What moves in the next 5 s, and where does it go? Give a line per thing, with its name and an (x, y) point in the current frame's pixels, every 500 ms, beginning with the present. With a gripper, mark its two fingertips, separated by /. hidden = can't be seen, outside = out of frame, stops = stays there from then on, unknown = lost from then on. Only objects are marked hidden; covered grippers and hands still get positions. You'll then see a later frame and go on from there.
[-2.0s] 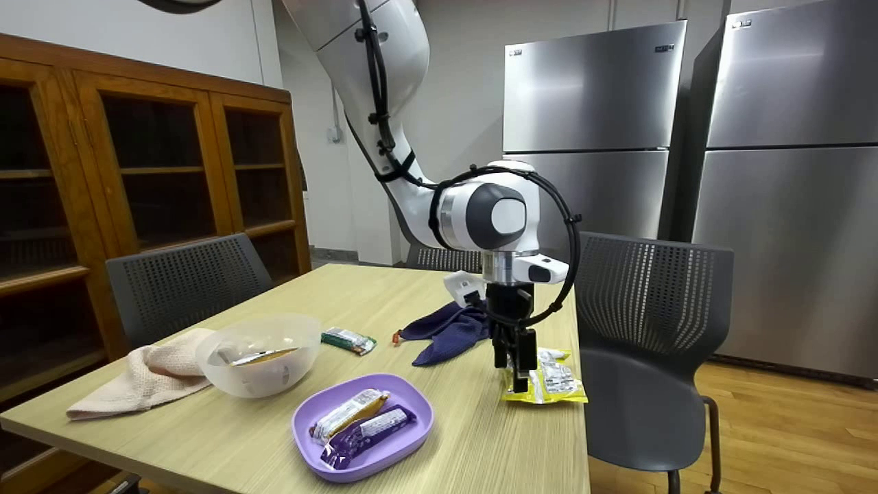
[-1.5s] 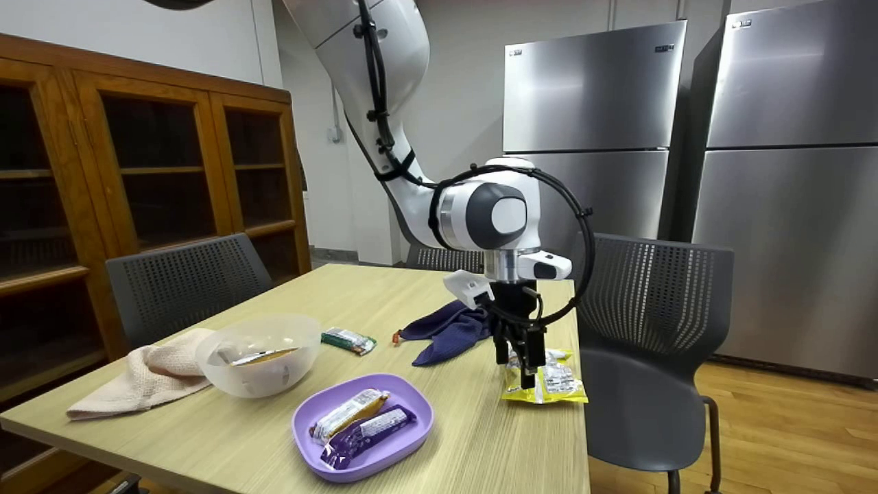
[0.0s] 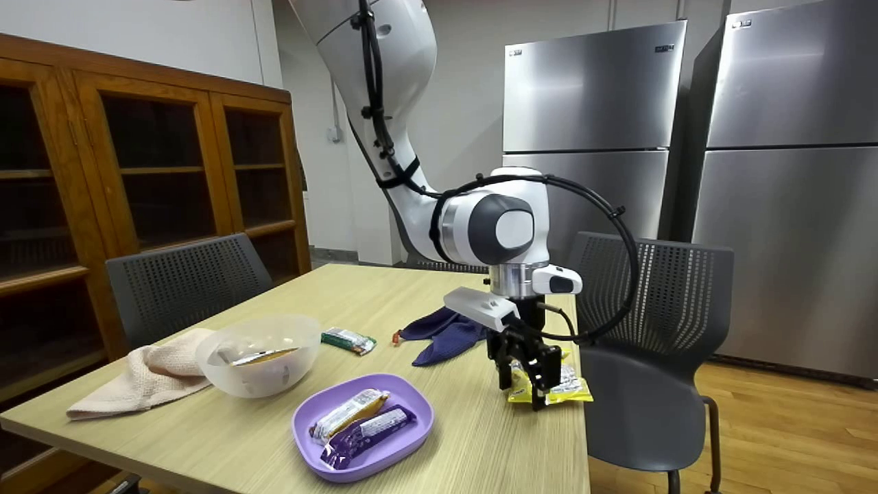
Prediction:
yellow Lay's chip bag: (549, 377) (544, 370) (539, 362) (533, 354) (509, 332) (484, 309) (447, 282) (395, 259) (346, 258) (307, 274) (281, 290)
gripper: (541, 409)/(507, 390) (526, 409)/(515, 403) (519, 405)/(518, 405) (521, 373)/(521, 373) (514, 327)/(514, 327) (481, 303)/(480, 303) (439, 271)/(438, 271) (386, 242)/(385, 242) (337, 241)/(337, 241) (299, 255)/(298, 255) (264, 275)/(264, 275)

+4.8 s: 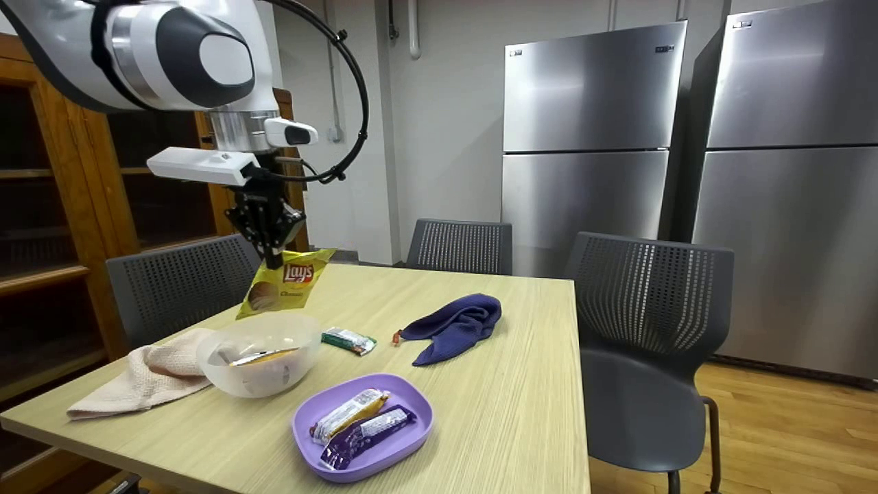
yellow Lay's chip bag: (284, 284) (277, 299) (269, 313) (265, 331) (269, 341) stops
gripper: (277, 267)/(276, 266) (253, 286)/(253, 286) (249, 303)/(248, 303) (258, 306)/(255, 306) (280, 299)/(252, 296) (316, 282)/(276, 276) (318, 282)/(277, 276) (318, 282)/(277, 276) (321, 284)/(284, 277) (334, 287)/(306, 278) (349, 297)/(325, 289)

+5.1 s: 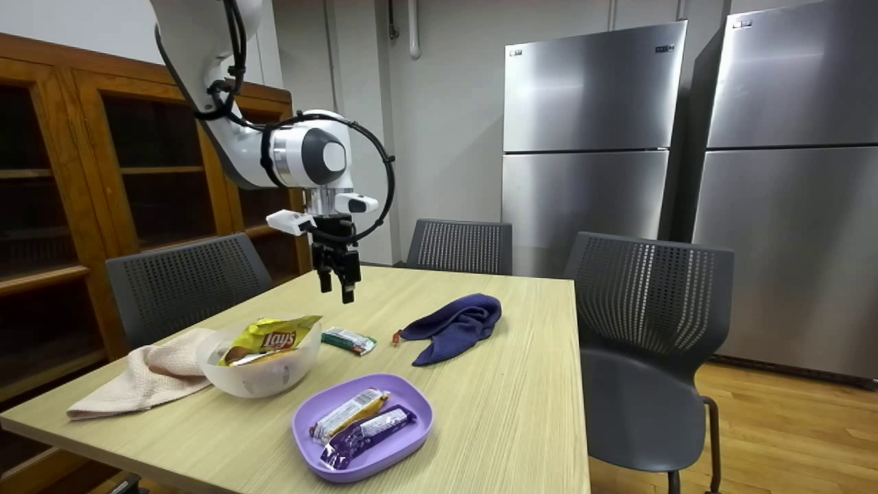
green snack bar: (348, 340) (348, 340) (348, 340) (348, 340) (348, 340) (348, 340) (349, 332) (353, 321) (357, 317) (358, 328) (357, 344)
gripper: (350, 302)/(327, 292) (345, 318)/(331, 306) (345, 329)/(340, 315) (344, 336)/(345, 321) (344, 342)/(347, 327) (344, 346)/(348, 333) (347, 343)/(349, 337) (353, 325)/(354, 319) (358, 319)/(358, 313) (360, 335)/(358, 328) (361, 349)/(355, 341)

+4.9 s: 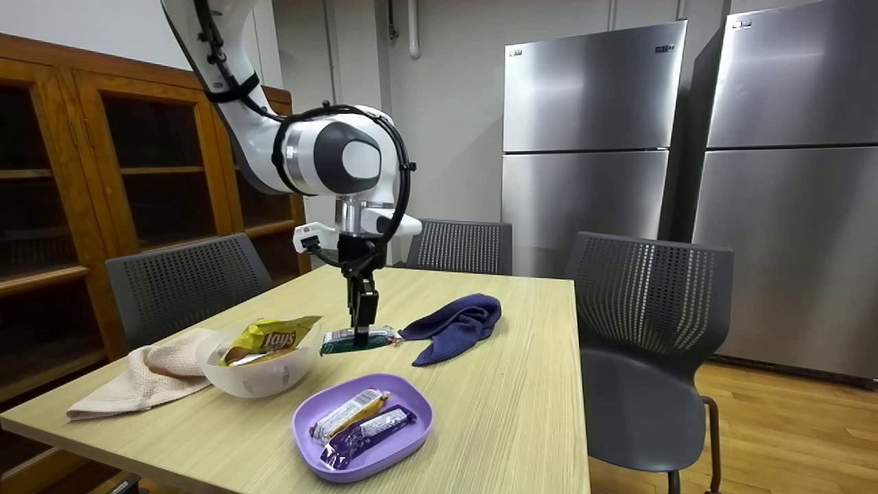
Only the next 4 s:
green snack bar: (359, 339) (351, 357) (348, 373) (351, 382) stops
gripper: (363, 345)/(358, 337) (354, 362)/(347, 354) (351, 379)/(342, 372) (358, 385)/(348, 376) (377, 377)/(353, 360) (382, 341)/(354, 324) (363, 311)/(332, 298) (326, 295)/(290, 285) (301, 283)/(262, 275)

